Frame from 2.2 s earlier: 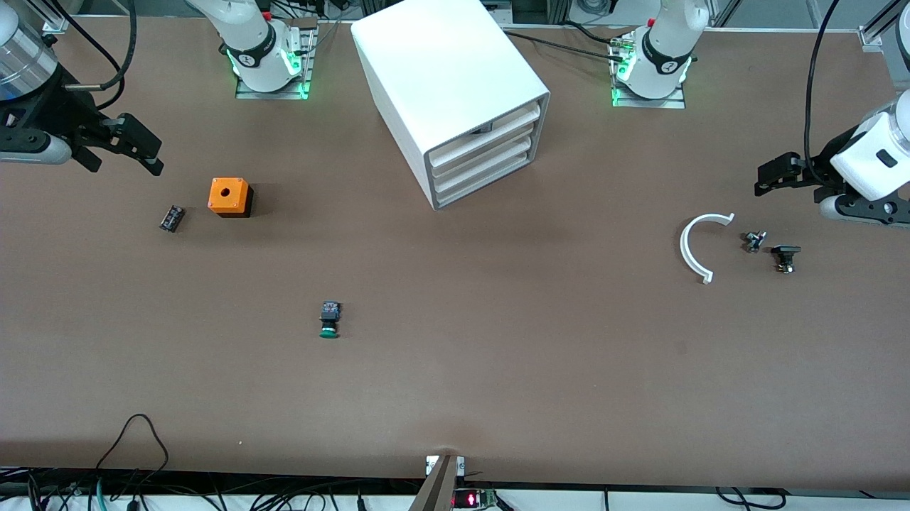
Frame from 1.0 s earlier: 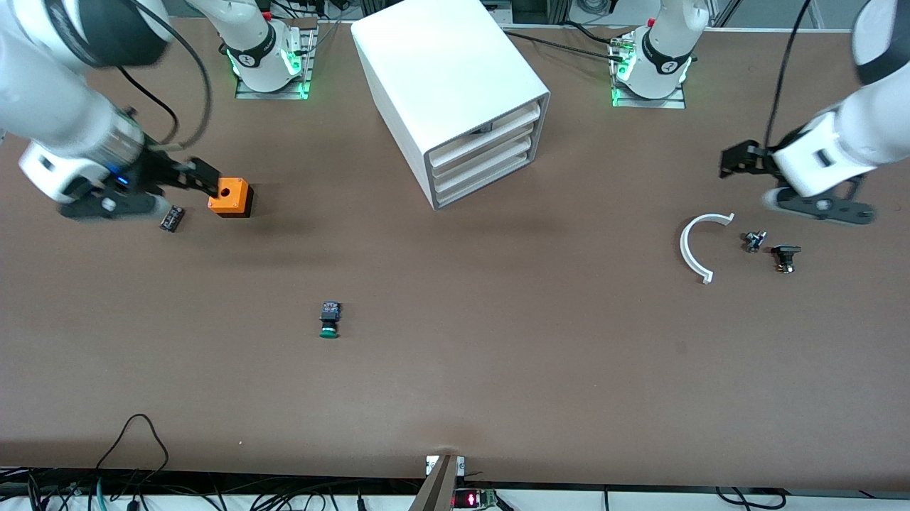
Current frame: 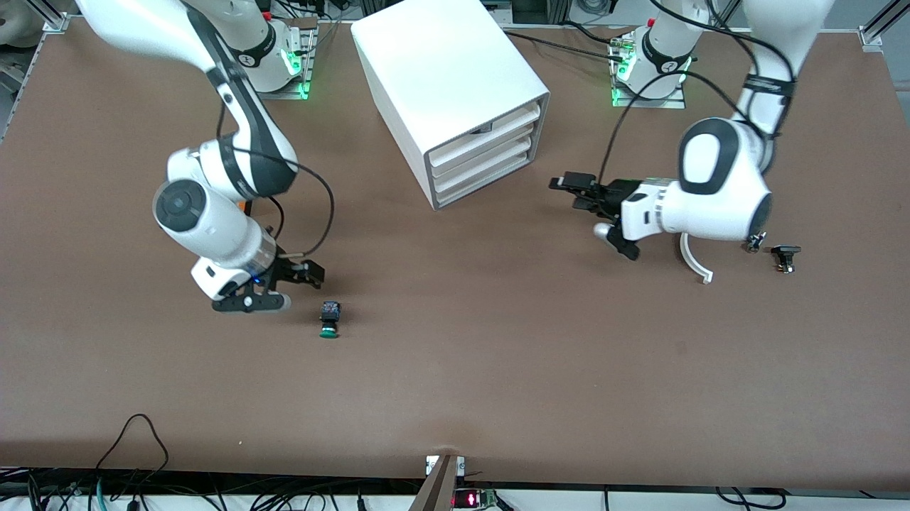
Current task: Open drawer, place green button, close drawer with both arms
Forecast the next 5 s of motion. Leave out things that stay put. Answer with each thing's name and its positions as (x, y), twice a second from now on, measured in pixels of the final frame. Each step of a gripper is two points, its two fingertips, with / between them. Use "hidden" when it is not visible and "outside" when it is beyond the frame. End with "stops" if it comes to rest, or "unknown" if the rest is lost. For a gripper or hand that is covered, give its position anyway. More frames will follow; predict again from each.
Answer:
green button: (330, 319) (330, 319) (330, 319) (331, 319) (336, 319) (336, 317) (336, 314) hidden (392, 275) (424, 249) (461, 226)
white drawer: (455, 132) (455, 132) (455, 132) (455, 132) (456, 134) (471, 154) (493, 183) (498, 189) stops
robot's left gripper: (551, 185)/(573, 203) (522, 174)/(532, 193) (506, 164)/(511, 178) (500, 156)/(503, 165) (499, 155)/(500, 158) (516, 182)/(517, 185) (542, 213)/(543, 216) (548, 217)/(556, 232) (574, 226)/(595, 244) (614, 234)/(650, 245) (697, 259)/(749, 266)
robot's right gripper: (275, 287)/(316, 285) (292, 310)/(330, 312) (307, 315)/(343, 318) (316, 316)/(345, 318) (331, 315)/(347, 316) (333, 315)/(349, 316) (324, 305)/(343, 306) (356, 289)/(376, 292) (386, 269)/(406, 274) (414, 241)/(433, 250) (464, 213)/(477, 227)

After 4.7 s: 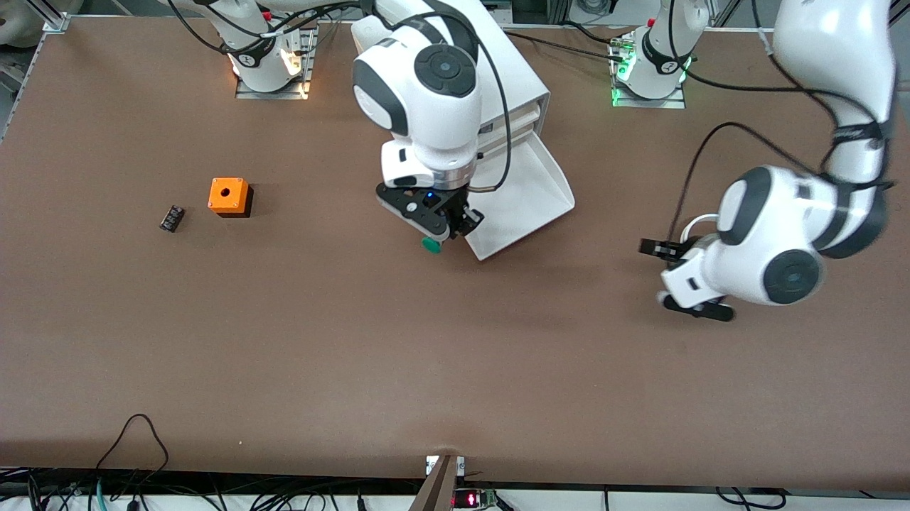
green button: (439, 234) (479, 220) (498, 217) (505, 219) (509, 221) (514, 224) (514, 224) (515, 224) (515, 224) (515, 224) (507, 215)
robot's left gripper: (644, 245)/(686, 254) (727, 267)/(784, 274) (752, 276)/(813, 281) (749, 276)/(810, 280) (749, 275)/(810, 280) (750, 274)/(810, 279) (712, 253)/(766, 251) (625, 287)/(667, 275) (559, 271)/(595, 255) (525, 255)/(558, 240) (513, 239)/(547, 226)
robot's right gripper: (436, 224)/(452, 236) (483, 209)/(495, 222) (501, 208)/(510, 222) (509, 209)/(517, 223) (514, 212)/(521, 227) (513, 206)/(526, 233) (502, 207)/(524, 238) (442, 225)/(471, 258) (368, 232)/(405, 261) (274, 247)/(318, 269) (184, 231)/(234, 241)

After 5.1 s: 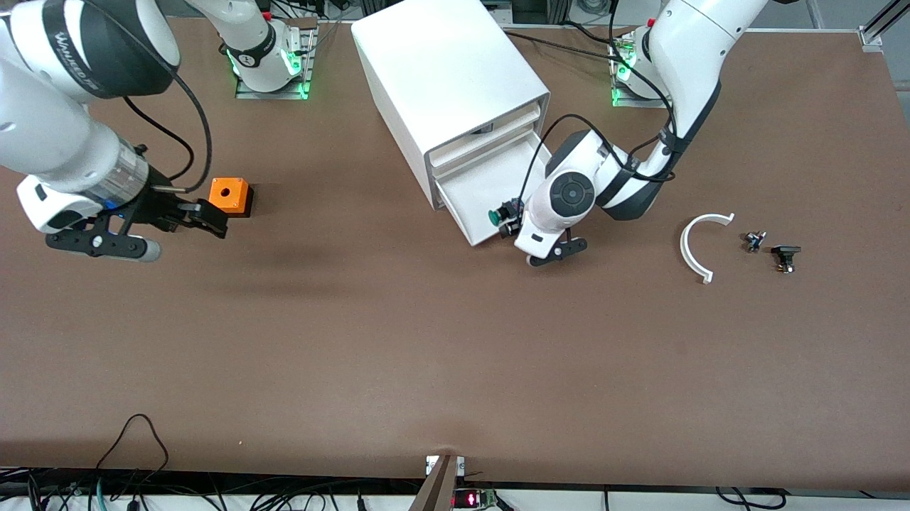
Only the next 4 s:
green button: (505, 213) (483, 183) (475, 167) stops
white drawer: (489, 176) (466, 147) (456, 133) stops
robot's left gripper: (509, 231)/(543, 219) (488, 203)/(522, 192) (481, 183)/(515, 172) (479, 178)/(513, 167) (534, 213)/(571, 198) (629, 247)/(676, 244) (715, 238)/(770, 243) (754, 197)/(815, 201) (738, 186)/(792, 190)
robot's right gripper: (169, 226)/(220, 233) (124, 204)/(178, 206) (104, 192)/(159, 194) stops

